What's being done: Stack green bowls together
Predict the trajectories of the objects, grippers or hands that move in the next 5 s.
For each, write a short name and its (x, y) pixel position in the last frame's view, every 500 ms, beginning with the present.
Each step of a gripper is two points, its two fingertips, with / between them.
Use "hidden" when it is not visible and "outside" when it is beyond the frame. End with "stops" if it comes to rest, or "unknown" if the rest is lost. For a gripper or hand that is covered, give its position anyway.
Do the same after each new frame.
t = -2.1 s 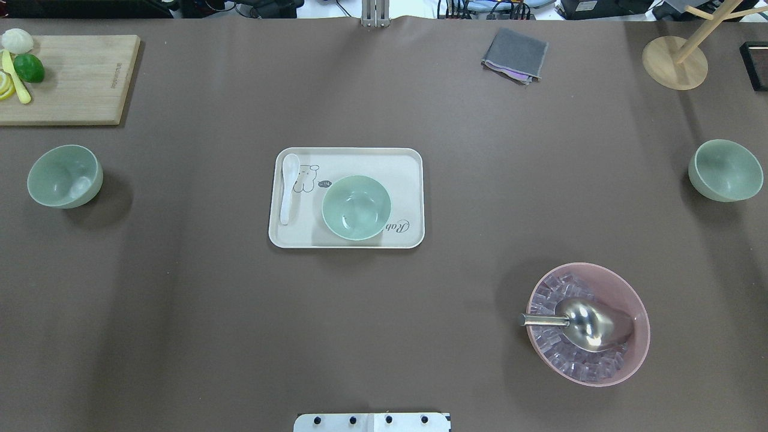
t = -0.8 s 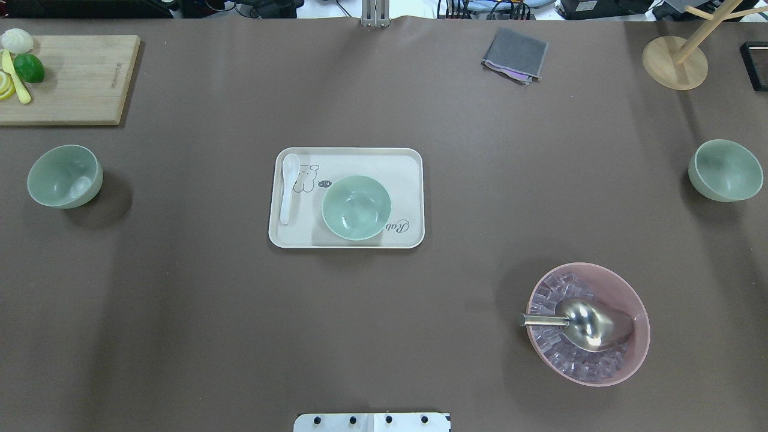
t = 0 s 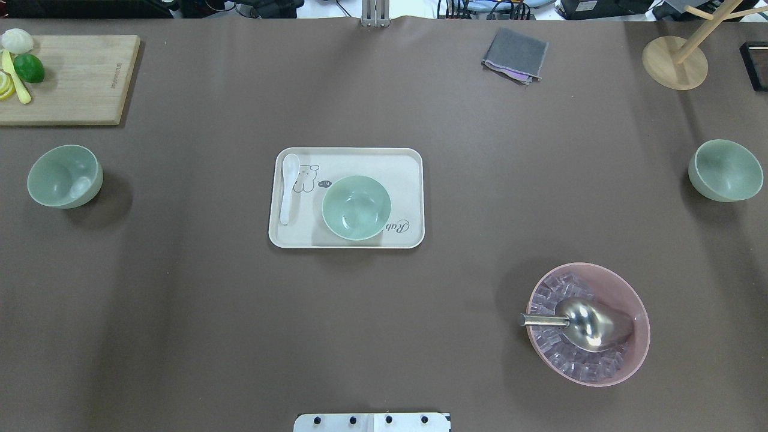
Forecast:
green bowl: (726, 170) (726, 170) (726, 170) (726, 170) (726, 170) (726, 170) (718, 163) (696, 146) (613, 128) (520, 134) (461, 151)
robot's left gripper: outside outside outside outside outside outside outside outside outside outside/(31, 180) (13, 182)/(45, 181)
robot's right gripper: outside outside outside outside (743, 154)/outside (732, 163)/(767, 159) (738, 169)/(755, 168) (722, 146)/(724, 146) (642, 134)/(644, 134) (548, 143)/(550, 144) (486, 160)/(488, 161)

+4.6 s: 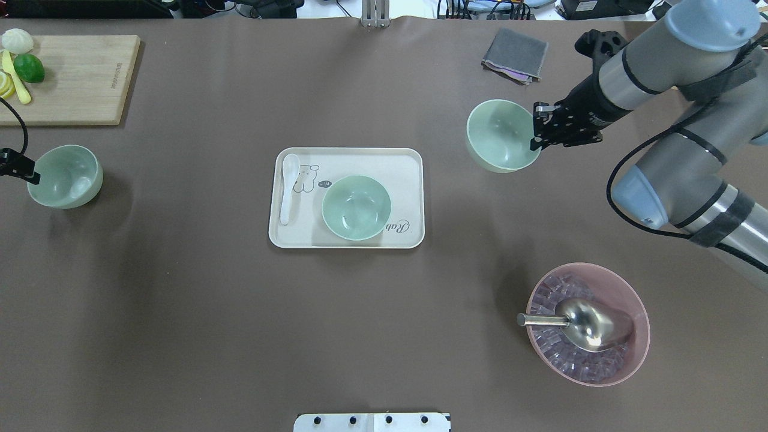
green bowl: (503, 136) (452, 154) (400, 172) (369, 186) (352, 190) (357, 206) stops
green bowl: (65, 176) (73, 176) (81, 176) (95, 169) (108, 160) (140, 141) (247, 147) (338, 181) (358, 199) stops
robot's left gripper: outside/(35, 180) (18, 181)/(47, 181) (47, 181)/(48, 181) (67, 174)/(69, 174) (78, 167)/(80, 167) (111, 154)/(113, 153) (227, 164)/(229, 163) (304, 197)/(306, 196) (325, 213)/(327, 213) (330, 210)/(331, 210) (309, 209)/(339, 198)
robot's right gripper: (533, 146)/(535, 147) (478, 163)/(480, 164) (434, 183)/(436, 184) (400, 206)/(401, 206) (384, 203)/(385, 203) (374, 202)/(397, 211) (426, 164)/(470, 185) (544, 133)/(586, 149) (596, 135)/(637, 147) stops

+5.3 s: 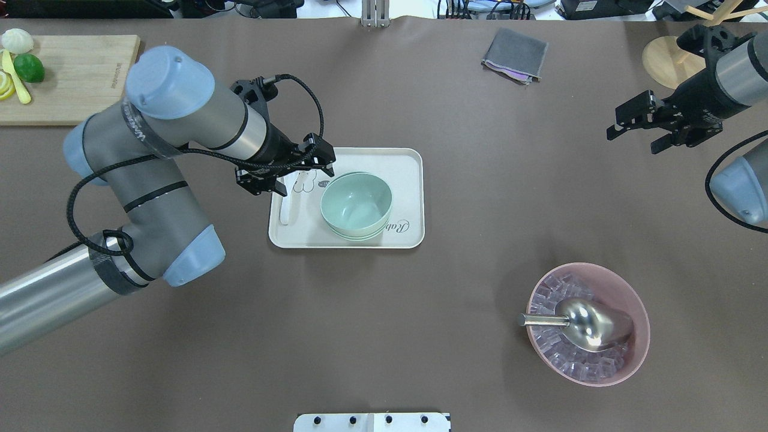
robot's left gripper: (282, 190)/(325, 173) (157, 164)/(200, 161) outside/(13, 177) outside outside outside outside outside outside stops
robot's right gripper: (611, 136)/(652, 148) (681, 145)/(721, 150) (759, 151)/outside outside outside outside outside stops

